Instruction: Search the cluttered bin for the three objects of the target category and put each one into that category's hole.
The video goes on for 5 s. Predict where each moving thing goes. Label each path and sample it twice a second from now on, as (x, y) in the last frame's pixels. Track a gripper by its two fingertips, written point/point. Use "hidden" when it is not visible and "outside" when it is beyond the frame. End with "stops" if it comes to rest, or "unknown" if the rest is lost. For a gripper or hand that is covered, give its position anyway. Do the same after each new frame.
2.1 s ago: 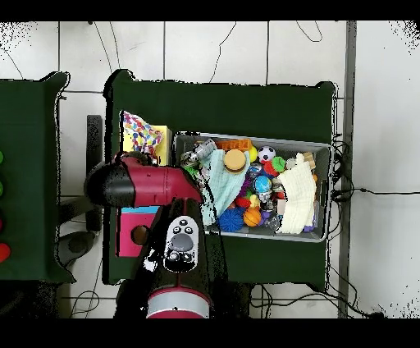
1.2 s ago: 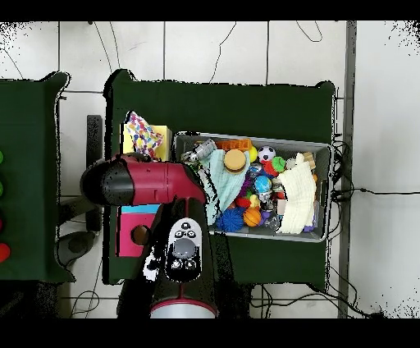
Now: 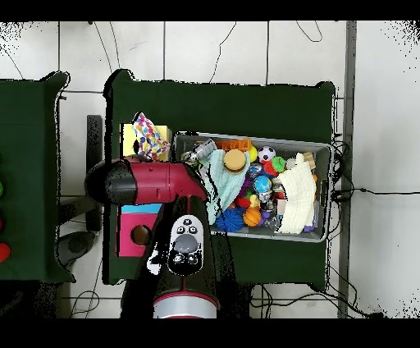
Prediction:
colourful polka-dot cloth: (150, 139) (148, 138) (140, 139) (137, 139) (137, 139) (138, 136) (139, 133) (139, 136) (139, 140) stops
gripper: (149, 160)/(149, 160) (148, 159)/(148, 159) (134, 158)/(134, 158) (130, 158)/(130, 158) (131, 157)/(131, 157) (136, 155)/(136, 155) (147, 153)/(147, 153) (149, 152)/(149, 152) (149, 147)/(149, 147) (150, 146)/(150, 146) (150, 151)/(150, 151)

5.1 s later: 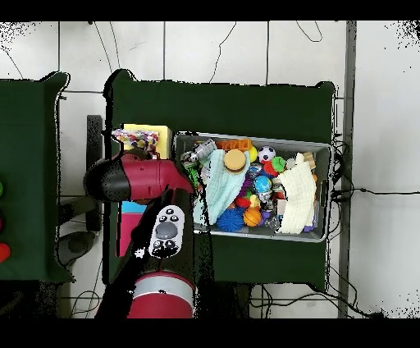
gripper: (150, 151)/(150, 151) (149, 152)/(149, 152) (150, 151)/(150, 151) (151, 148)/(151, 148) (151, 146)/(151, 146) (146, 143)/(155, 143) (146, 143)/(155, 143) (146, 143)/(155, 143) (145, 146)/(154, 146) (143, 148)/(153, 148) (143, 151)/(153, 151)

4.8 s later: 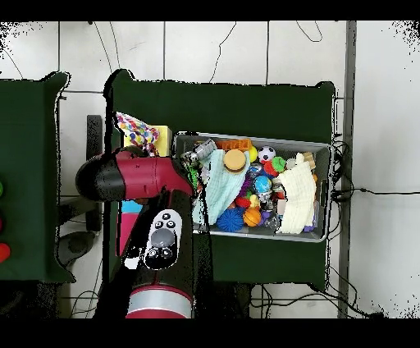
gripper: (143, 149)/(153, 149) (142, 155)/(154, 155) (144, 171)/(157, 172) (144, 175)/(157, 176) (132, 179)/(147, 180) (124, 156)/(139, 157) (124, 133)/(140, 133) (126, 129)/(142, 130) (136, 129)/(136, 129) (140, 128)/(140, 128) (148, 121)/(148, 121)

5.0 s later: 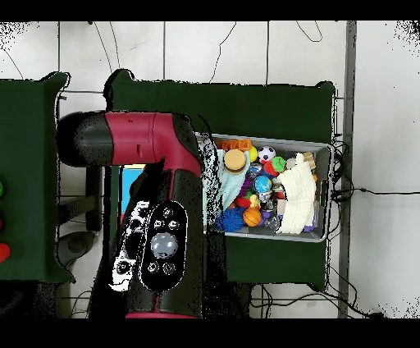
gripper: (148, 121)/(148, 121) (149, 121)/(149, 121) (150, 115)/(150, 115) (150, 106)/(150, 106) (154, 106)/(154, 106) (155, 106)/(155, 106) (156, 108)/(156, 108) (158, 113)/(158, 113) (160, 119)/(160, 119) (160, 123)/(160, 123) (157, 131)/(157, 131)

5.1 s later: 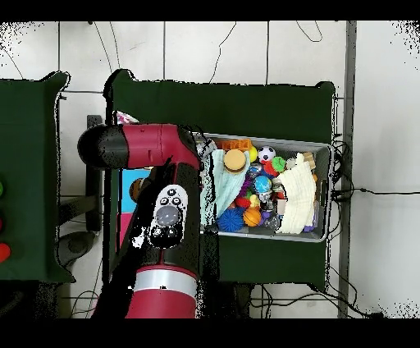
gripper: (155, 133)/(155, 133) (149, 135)/(149, 135) (149, 137)/(149, 137) (151, 139)/(151, 139) (161, 142)/(161, 142) (163, 142)/(163, 142) (158, 146)/(158, 146) (148, 146)/(148, 146) (138, 144)/(138, 144) (137, 144)/(137, 144) (140, 148)/(140, 148)

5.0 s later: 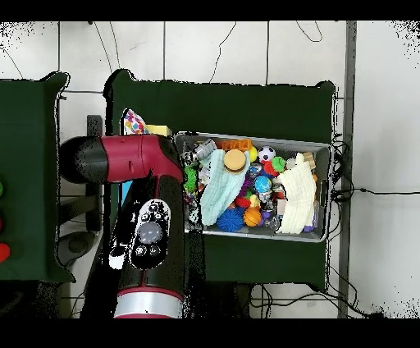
colourful polka-dot cloth: (140, 134) (139, 135) (138, 137) (139, 138) (140, 143) (141, 144) (141, 144) (141, 144) (141, 144) hidden hidden
gripper: (140, 148)/(140, 148) (140, 151)/(140, 151) (140, 150)/(140, 150) (143, 149)/(143, 149) (152, 146)/(152, 146) (158, 144)/(158, 144) (158, 143)/(158, 143) (151, 152)/(151, 152) (145, 151)/(145, 151) (144, 133)/(144, 133) (141, 119)/(141, 119)

